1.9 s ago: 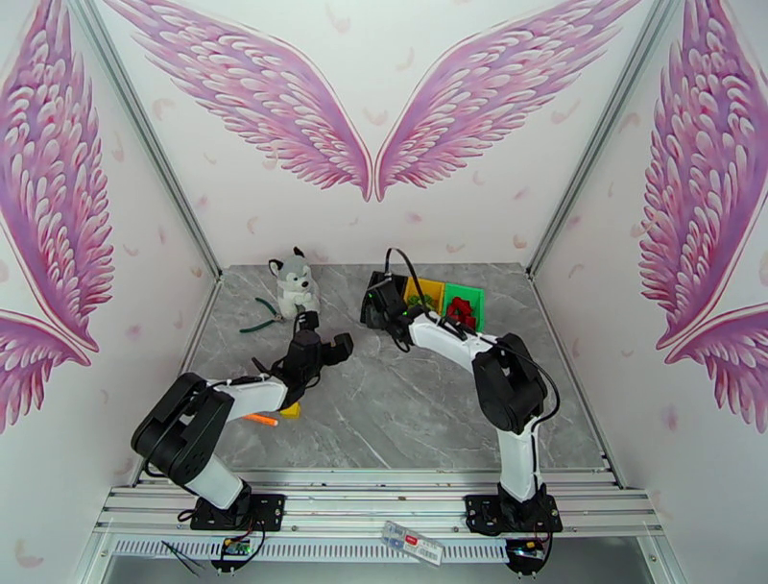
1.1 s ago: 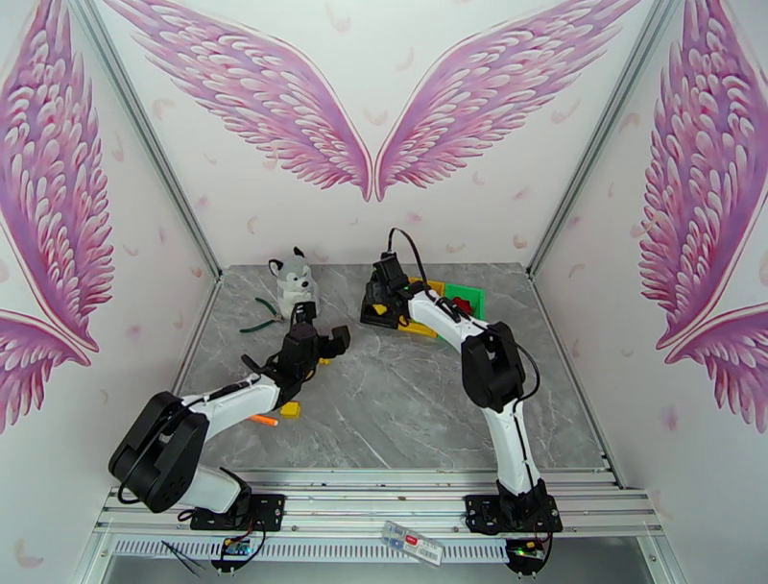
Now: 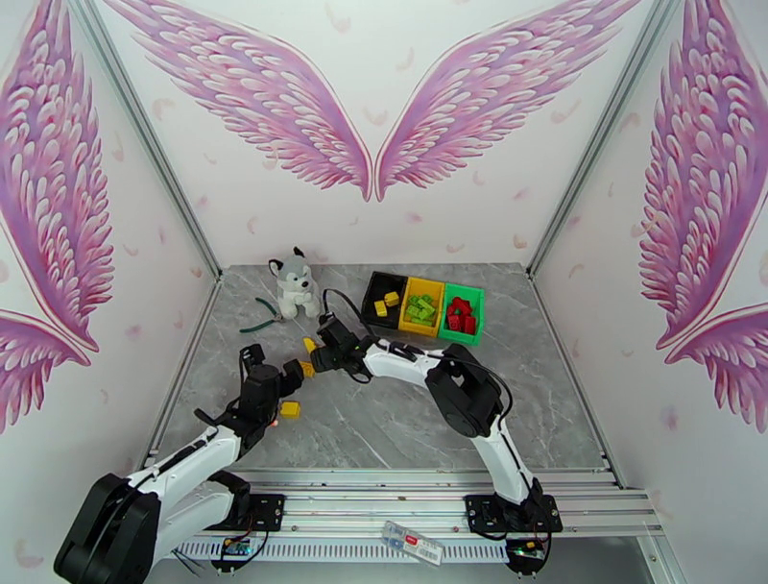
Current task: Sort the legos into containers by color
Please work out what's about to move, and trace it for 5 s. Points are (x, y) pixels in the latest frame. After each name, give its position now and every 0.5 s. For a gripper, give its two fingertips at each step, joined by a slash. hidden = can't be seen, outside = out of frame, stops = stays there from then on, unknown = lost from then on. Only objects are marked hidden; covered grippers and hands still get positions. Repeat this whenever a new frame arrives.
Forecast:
left gripper: (257, 363)/(294, 367) (254, 363)/(292, 367) (256, 363)/(293, 367) (264, 359)/(300, 363) (277, 342)/(313, 346) (290, 325)/(325, 329) (287, 331)/(321, 336) (265, 341)/(300, 346) (239, 340)/(275, 344) (230, 342)/(267, 344) (221, 343)/(258, 344)
right gripper: (316, 364)/(336, 352) (314, 361)/(334, 351) (319, 361)/(333, 353) (327, 359)/(339, 352) (350, 335)/(362, 328) (373, 310)/(385, 304) (368, 309)/(389, 300) (340, 345)/(359, 332) (308, 393)/(315, 369) (300, 402)/(305, 380) (292, 411)/(296, 392)

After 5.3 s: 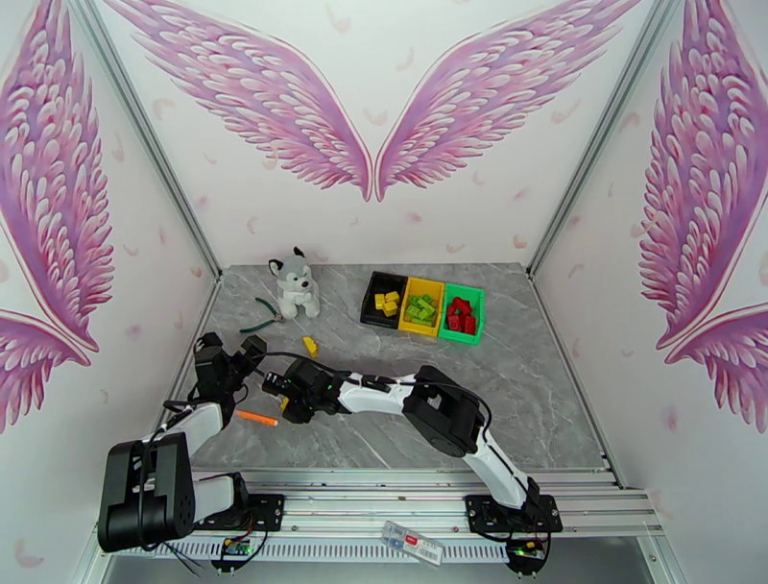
yellow lego brick: (288, 406) (316, 366) (339, 343) (360, 325) (377, 310) hidden hidden hidden hidden hidden (377, 310)
left gripper: (216, 344)/(253, 344) (241, 342)/(277, 346) (262, 342)/(298, 346) (283, 342)/(317, 347) (298, 344)/(330, 348) (294, 353)/(323, 357) (296, 365)/(320, 370) (304, 362)/(321, 367) (326, 339)/(341, 343) (347, 316)/(361, 319) (362, 298)/(378, 302)
right gripper: (287, 416)/(290, 399) (312, 375)/(318, 360) (332, 348)/(344, 337) (351, 325)/(369, 317) (362, 310)/(385, 305) (348, 331)/(373, 324) (346, 351)/(369, 340) (350, 351)/(373, 340) (366, 350)/(391, 341) (383, 350)/(409, 341) (392, 350)/(420, 341)

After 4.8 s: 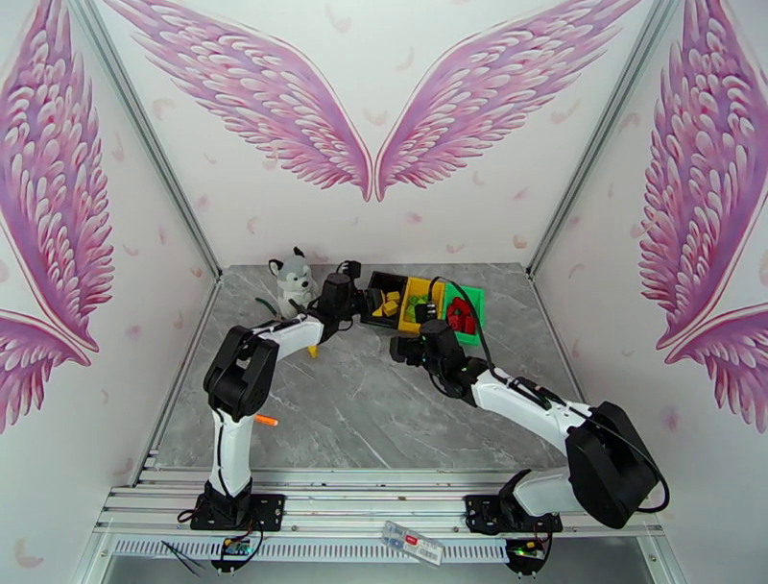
left gripper: (360, 302)/(373, 305) (365, 293)/(386, 296) (340, 309)/(367, 315) (305, 332)/(331, 337) (298, 342)/(321, 348) (299, 344)/(321, 351) (302, 342)/(322, 351) (313, 342)/(323, 346) (342, 315)/(352, 318) (356, 306)/(373, 310) (347, 306)/(372, 309)
right gripper: (392, 350)/(420, 341) (391, 350)/(420, 341) (381, 351)/(408, 343) (354, 349)/(380, 340) (352, 350)/(377, 341) (352, 350)/(377, 342) (353, 351)/(377, 342) (362, 348)/(388, 340) (389, 339)/(415, 332) (395, 341)/(422, 334) (407, 343)/(439, 337)

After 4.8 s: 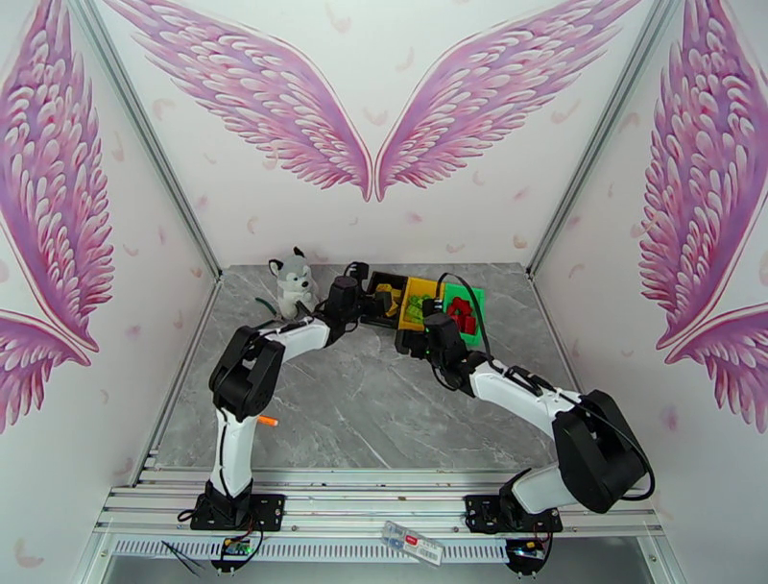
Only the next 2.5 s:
left gripper: (365, 300)/(385, 305) (320, 314)/(353, 316) (274, 328)/(321, 326) (220, 342)/(274, 332) (221, 352)/(266, 342) (222, 347)/(266, 338)
right gripper: (398, 342)/(426, 335) (421, 344)/(457, 339) (444, 346)/(489, 342) (473, 340)/(528, 352) (470, 342)/(520, 351) (461, 339)/(506, 341)

